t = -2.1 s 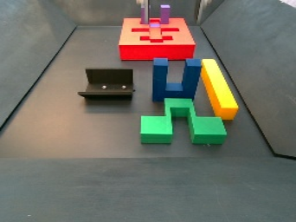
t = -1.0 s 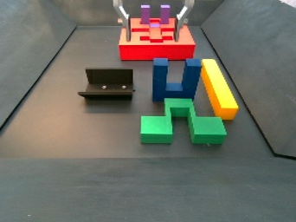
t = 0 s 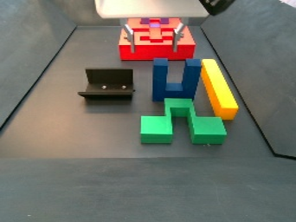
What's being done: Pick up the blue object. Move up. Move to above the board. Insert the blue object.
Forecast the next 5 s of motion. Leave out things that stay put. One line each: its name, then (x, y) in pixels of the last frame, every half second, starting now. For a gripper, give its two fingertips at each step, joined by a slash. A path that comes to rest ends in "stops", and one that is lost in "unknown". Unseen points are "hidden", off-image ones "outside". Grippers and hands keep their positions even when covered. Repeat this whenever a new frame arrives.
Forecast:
blue U-shaped block: (176, 80) (176, 80) (176, 80) (176, 80) (176, 80) (178, 78) (177, 78) (177, 76) (178, 72) (183, 38) (188, 5)
gripper: (133, 49)/(171, 49) (138, 57)/(176, 57) (139, 62)/(176, 61) (140, 69)/(177, 67) (142, 72)/(178, 71) (153, 73)/(169, 72) (152, 73)/(168, 72) (150, 70)/(166, 69) (151, 70)/(167, 69) (151, 42)/(169, 41) outside

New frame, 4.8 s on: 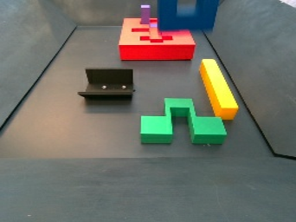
blue U-shaped block: (188, 5) hidden hidden hidden hidden hidden (144, 0) (147, 4) (151, 10) (155, 17) (156, 19)
gripper: outside outside outside outside outside outside outside outside outside (135, 6)/(148, 8) (136, 9)/(149, 11)

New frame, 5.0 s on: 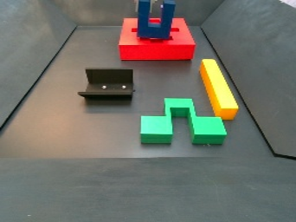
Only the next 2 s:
blue U-shaped block: (156, 19) (157, 20) (158, 22) (159, 24) (159, 28)
gripper: (136, 9)/(149, 11) (137, 11)/(150, 12) (138, 12)/(151, 13) (140, 15)/(152, 16) (140, 21)/(152, 21)

